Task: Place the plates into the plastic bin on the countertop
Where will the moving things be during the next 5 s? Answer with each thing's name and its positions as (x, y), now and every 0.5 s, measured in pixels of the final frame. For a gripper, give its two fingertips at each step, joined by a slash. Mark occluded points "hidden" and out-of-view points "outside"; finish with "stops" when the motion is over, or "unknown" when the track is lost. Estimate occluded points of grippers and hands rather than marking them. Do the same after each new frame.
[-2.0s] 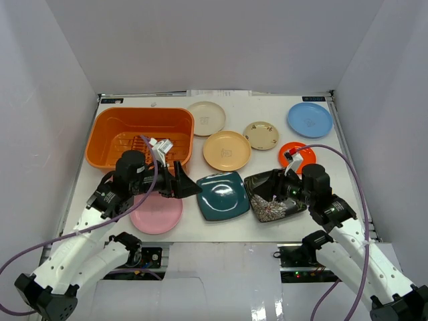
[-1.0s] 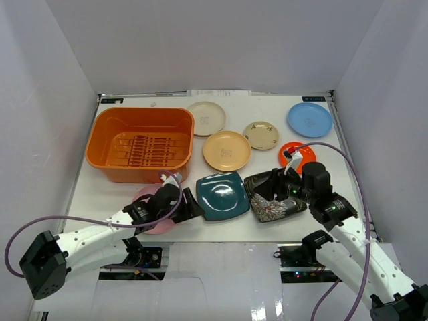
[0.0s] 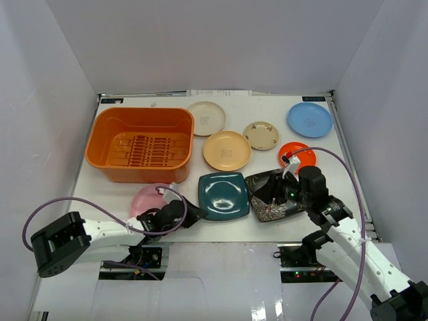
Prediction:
teal square plate: (223, 196) (216, 200) (218, 199) (224, 194) (213, 158) (160, 125) (149, 136) (143, 144) (139, 147) stops
robot's left gripper: (205, 213)/(205, 213) (197, 214)/(197, 214) (197, 211)/(197, 211) (202, 206)/(202, 206) (181, 171)/(200, 171) (126, 137)/(145, 138) (145, 148)/(166, 153) (147, 150)/(168, 155) (141, 142)/(164, 146) (217, 183)/(237, 188) (241, 210)/(251, 209)
robot's right gripper: (254, 193)/(261, 191) (240, 202)/(253, 200) (236, 199)/(249, 198) (235, 198)/(241, 198) (233, 161)/(234, 161) (177, 121)/(177, 121) (152, 134)/(153, 134) (148, 141)/(162, 141) (147, 125)/(167, 124) (259, 144)/(261, 144) (281, 170)/(290, 172)

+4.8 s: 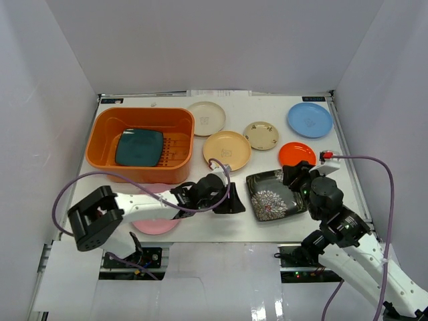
black floral square plate: (276, 195) (277, 194) (260, 196) (238, 195) (223, 178) (184, 149) (146, 135) (146, 142) (148, 145) stops
pink round plate: (156, 209) (156, 209) (156, 209) (156, 209) (156, 209) (156, 209) (156, 209) (156, 209) (156, 209) (155, 209) (165, 215)
robot's left gripper: (235, 208)/(245, 209) (251, 206)/(257, 205) (256, 200)/(256, 200) (215, 199)/(215, 198) (202, 191)/(203, 191) (129, 142)/(150, 145) (126, 148)/(151, 151) (128, 147)/(152, 153) (136, 153)/(158, 158) (145, 155)/(169, 160) (151, 161)/(174, 165)
robot's right gripper: (284, 166)/(293, 168) (277, 174)/(286, 175) (271, 177)/(282, 178) (256, 185)/(275, 185) (243, 190)/(244, 190) (213, 148)/(214, 148) (159, 134)/(160, 134) (154, 143)/(165, 145) (155, 138)/(175, 136) (180, 203)/(196, 198) (181, 203)/(181, 203)

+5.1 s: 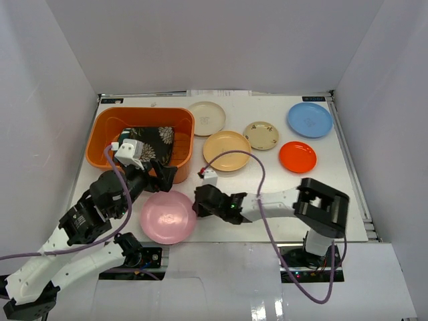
pink round plate: (169, 217) (245, 168) (265, 131) (251, 132) (246, 129) (250, 120) (246, 113) (194, 113) (154, 127) (144, 143) (146, 146)
yellow round plate: (227, 150) (227, 150) (227, 150) (227, 150) (227, 150) (228, 150) (235, 165) (204, 184) (163, 166) (168, 146) (182, 117)
robot's left gripper: (155, 163)/(177, 167) (191, 168)/(205, 170) (203, 182)/(219, 178) (209, 174)/(222, 165) (210, 167)/(216, 164) (209, 172)/(220, 166) (217, 177)/(217, 177) (179, 195)/(179, 195) (137, 177)/(137, 177) (141, 153)/(141, 153) (153, 129)/(153, 129)
robot's right gripper: (193, 206)/(193, 206) (272, 174)/(272, 174) (298, 134)/(298, 134) (277, 135)/(277, 135) (275, 133)/(275, 133) (284, 121)/(284, 121) (285, 114)/(285, 114) (227, 105)/(227, 105) (170, 116)/(170, 116) (162, 134)/(168, 133) (194, 110)/(203, 109)

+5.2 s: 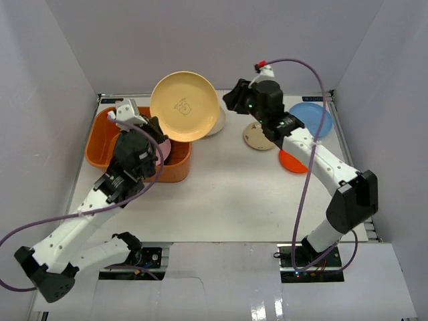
yellow round plate: (185, 106) (140, 131) (147, 146) (146, 148) stops
cream round plate: (205, 118) (205, 118) (205, 118) (205, 118) (205, 118) (205, 118) (201, 114) (201, 114) (201, 114) (203, 101) (203, 75)
blue round plate: (310, 120) (310, 120) (310, 120) (310, 120) (309, 120) (306, 118) (300, 120) (298, 118) (296, 119) (300, 104) (309, 90)
robot's left gripper: (154, 117)/(154, 117) (118, 147)/(118, 147) (118, 158)/(127, 147) (124, 136)/(138, 124) (191, 104)/(207, 104) (221, 126)/(237, 130) (215, 131)/(231, 136) (217, 122)/(232, 127) (214, 121)/(228, 125) (225, 120)/(225, 120) (230, 81)/(230, 81)
robot's right gripper: (224, 97)/(233, 98) (269, 126)/(278, 127) (296, 129)/(306, 133) (328, 135)/(337, 142) (320, 132)/(328, 140) (319, 134)/(320, 135) (316, 133)/(316, 133) (314, 132)/(314, 132) (312, 132)/(312, 132) (318, 109)/(318, 109) (330, 103)/(330, 103)

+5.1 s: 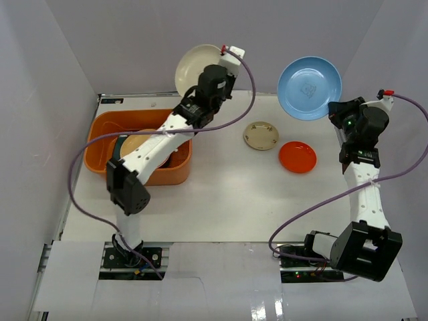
cream round plate: (203, 72) (151, 112) (146, 144) (146, 147) (146, 147) hidden hidden hidden hidden hidden hidden
blue round plate: (310, 88) (272, 100) (228, 109) (198, 117) (158, 142) (143, 145) stops
small beige patterned plate: (261, 135) (261, 135) (261, 135) (261, 135) (261, 135) (261, 135) (261, 135) (259, 136) (256, 137) (253, 139) (252, 140)
robot's left gripper: (225, 77)/(225, 77) (176, 128)/(176, 128) (161, 141)/(177, 144) (140, 115)/(166, 113) (145, 124)/(167, 128) (164, 139)/(184, 145) (189, 151)/(207, 160) (194, 155)/(210, 168) (193, 154)/(210, 166) stops
robot's right gripper: (331, 103)/(331, 103) (280, 109)/(280, 109) (256, 111)/(256, 111) (216, 107)/(216, 107) (166, 129)/(167, 129) (195, 124)/(201, 123) (274, 128)/(283, 130) (279, 126)/(284, 128) (272, 127)/(277, 130) (268, 135)/(273, 137) (266, 139)/(266, 139)

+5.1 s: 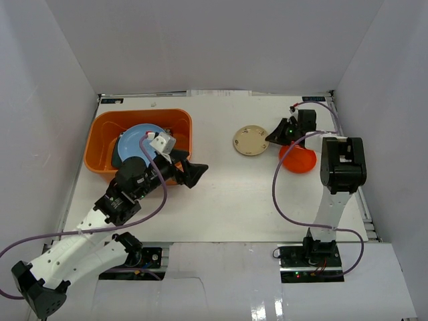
small beige patterned plate: (251, 140) (199, 109) (158, 127) (140, 146) (148, 145) stops
small orange plate: (297, 157) (297, 157) (297, 157) (297, 157) (297, 157) (297, 157) (296, 155) (275, 133) (188, 97) (152, 138) (149, 144)
robot's left gripper: (190, 153)/(207, 165) (175, 145)/(194, 157) (171, 138)/(190, 148) (174, 135)/(194, 140) (217, 155)/(231, 155) (246, 172)/(262, 180) (219, 170)/(235, 186) (183, 148)/(204, 160) (153, 140)/(175, 147) (150, 141)/(173, 147) (156, 140)/(180, 146)
robot's right gripper: (267, 138)/(267, 138) (222, 93)/(222, 93) (166, 123)/(166, 123) (154, 126)/(163, 124) (282, 124)/(283, 125) (317, 166)/(324, 174) (310, 166)/(311, 170) (297, 139)/(297, 139) (191, 95)/(191, 95) (160, 131)/(165, 131) (174, 123)/(193, 119)

